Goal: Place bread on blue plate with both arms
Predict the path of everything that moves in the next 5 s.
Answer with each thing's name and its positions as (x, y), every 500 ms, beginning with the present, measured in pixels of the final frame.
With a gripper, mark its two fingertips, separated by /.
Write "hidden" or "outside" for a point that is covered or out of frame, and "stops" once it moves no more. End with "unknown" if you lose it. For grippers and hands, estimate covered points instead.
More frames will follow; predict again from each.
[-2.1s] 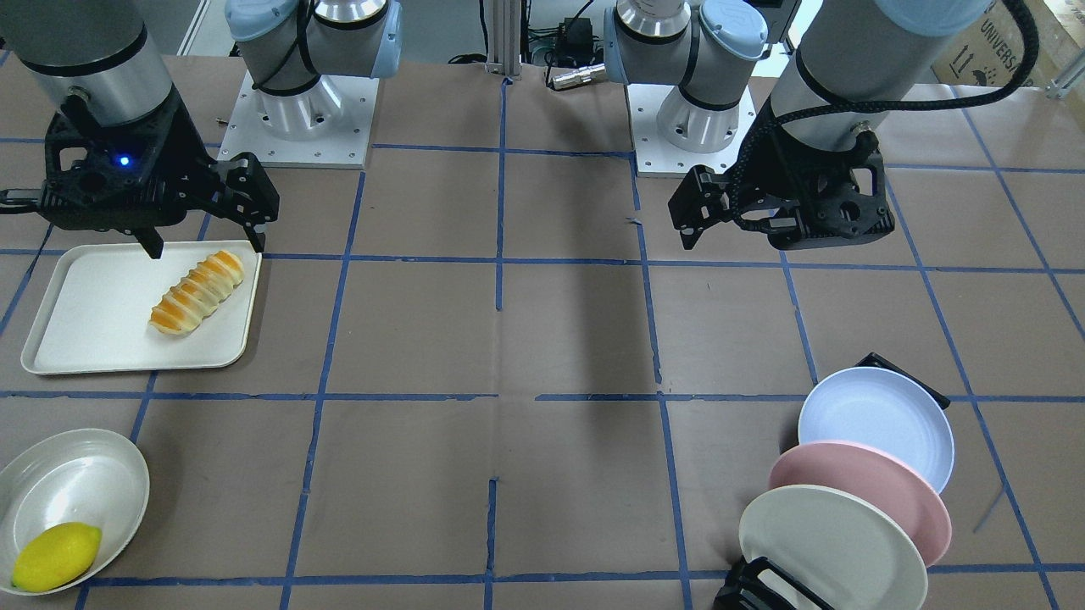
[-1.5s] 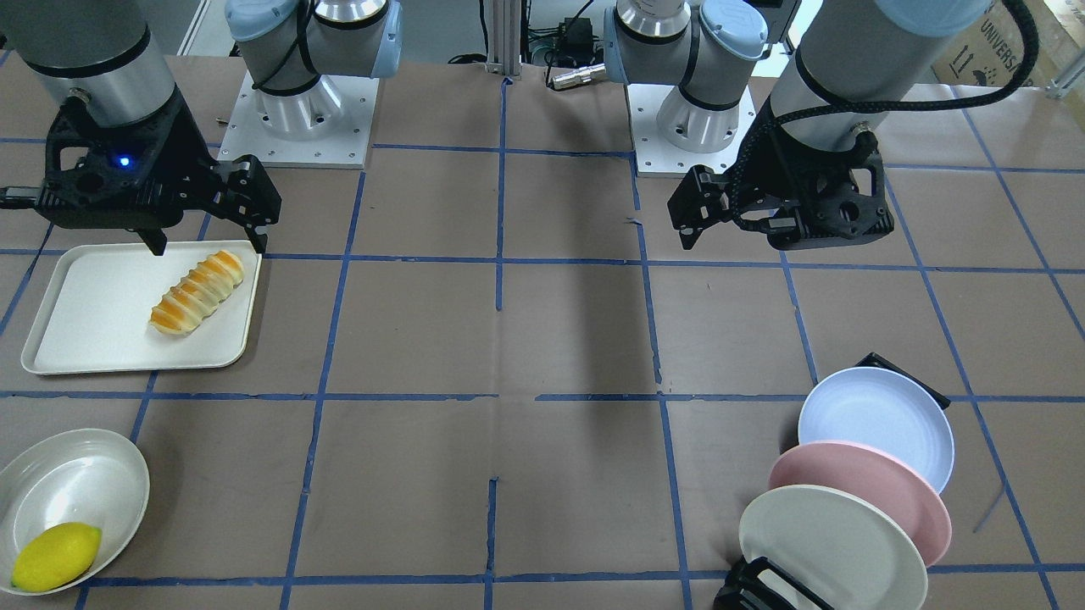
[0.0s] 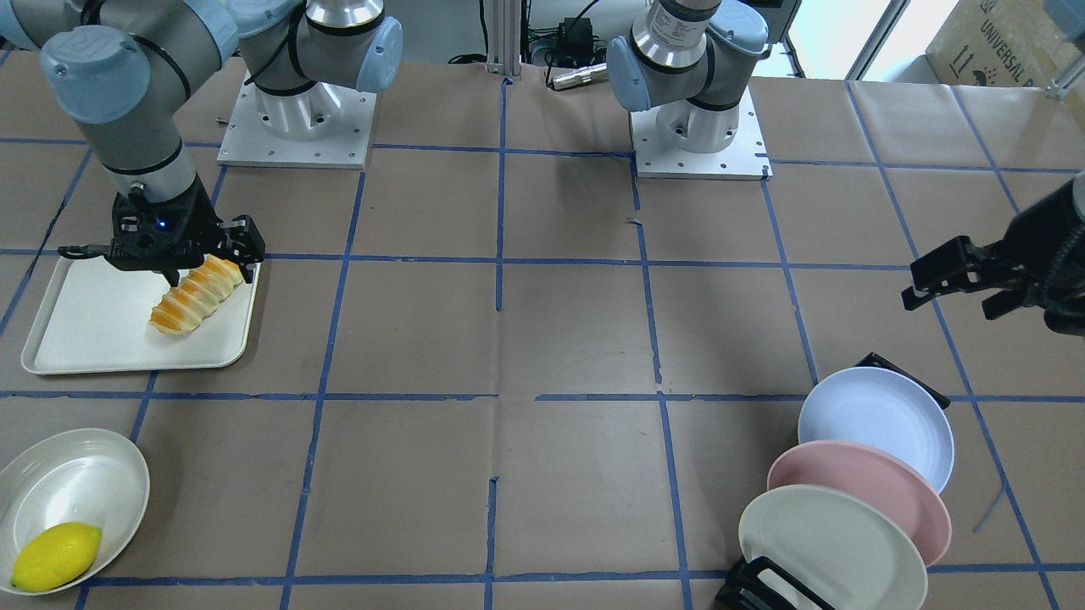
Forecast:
striped golden bread roll: (197, 291) (197, 291) (197, 291) (197, 291) (198, 291) (200, 290) (213, 247) (230, 190) (247, 133) (327, 162) (352, 176)
light blue plate: (876, 430) (876, 430) (876, 430) (876, 430) (876, 430) (875, 430) (875, 430) (875, 430) (875, 430) (887, 428) (850, 395)
robot's left gripper: (981, 313)/(906, 305) (1048, 410)/(986, 392) (979, 481)/(935, 463) (951, 477)/(917, 463) (932, 465)/(925, 462) (957, 451)/(953, 449) (964, 443)/(961, 442) (952, 452)/(932, 447) (944, 453)/(929, 450) (944, 450)/(942, 450) (968, 416)/(965, 415)
robot's right gripper: (247, 280)/(178, 283) (225, 280)/(165, 271) (217, 285)/(164, 271) (219, 311)/(170, 297) (211, 315)/(185, 308) (199, 302)/(191, 300) (182, 217)/(173, 216) (215, 165)/(204, 165) (257, 161)/(244, 161) (367, 184)/(356, 185) (369, 178)/(358, 179)

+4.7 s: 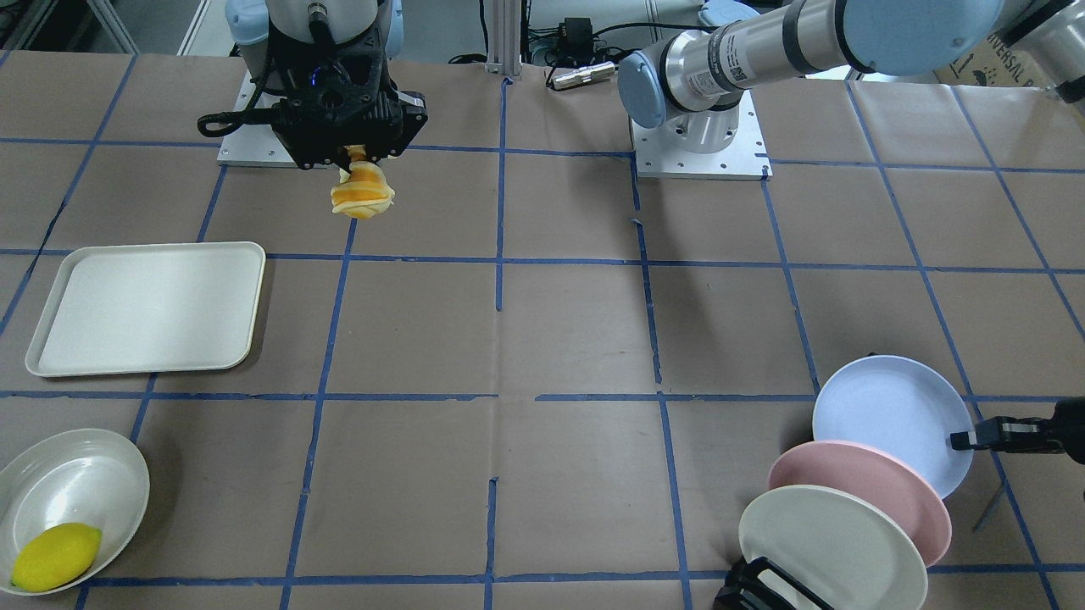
striped golden bread roll: (359, 175) (348, 177) (336, 179) (329, 181) (326, 183) (329, 185) (334, 187) (389, 240) (472, 320) (500, 372) (501, 388)
light blue plate: (892, 427) (822, 374) (751, 321) (660, 317) (547, 360) (520, 380) (507, 397) stops
robot's left gripper: (955, 442)/(952, 442) (967, 389)/(964, 388) (871, 310)/(867, 309) (710, 316)/(705, 315) (608, 366)/(604, 365) (572, 403)/(564, 400) (605, 408)/(564, 396) (694, 351)/(625, 340) (746, 280)/(670, 271) (769, 254)/(690, 247) (777, 249)/(698, 242)
robot's right gripper: (374, 181)/(363, 182) (357, 181)/(346, 183) (346, 183)/(334, 185) (341, 185)/(330, 186) (339, 185)/(328, 187) (339, 186)/(328, 187) (345, 189)/(334, 190) (425, 256)/(415, 257) (500, 346)/(492, 348) (507, 388)/(498, 389) (509, 400)/(501, 402)

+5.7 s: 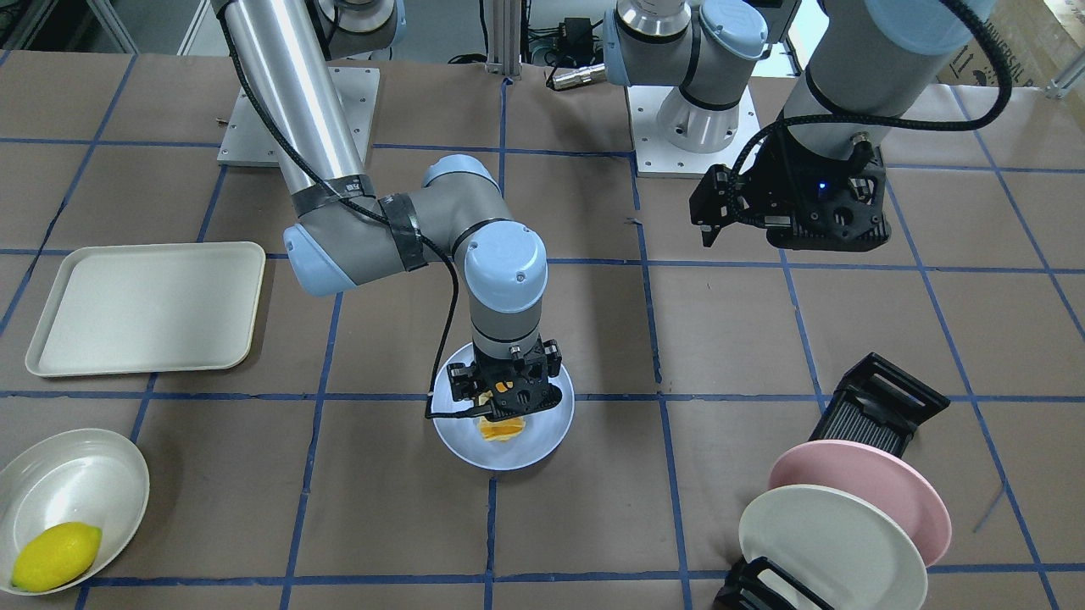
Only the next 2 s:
robot's right gripper: (527, 388)/(478, 400) (522, 361)/(454, 375) (485, 302)/(400, 313) (357, 202)/(264, 200) (310, 174)/(219, 170)

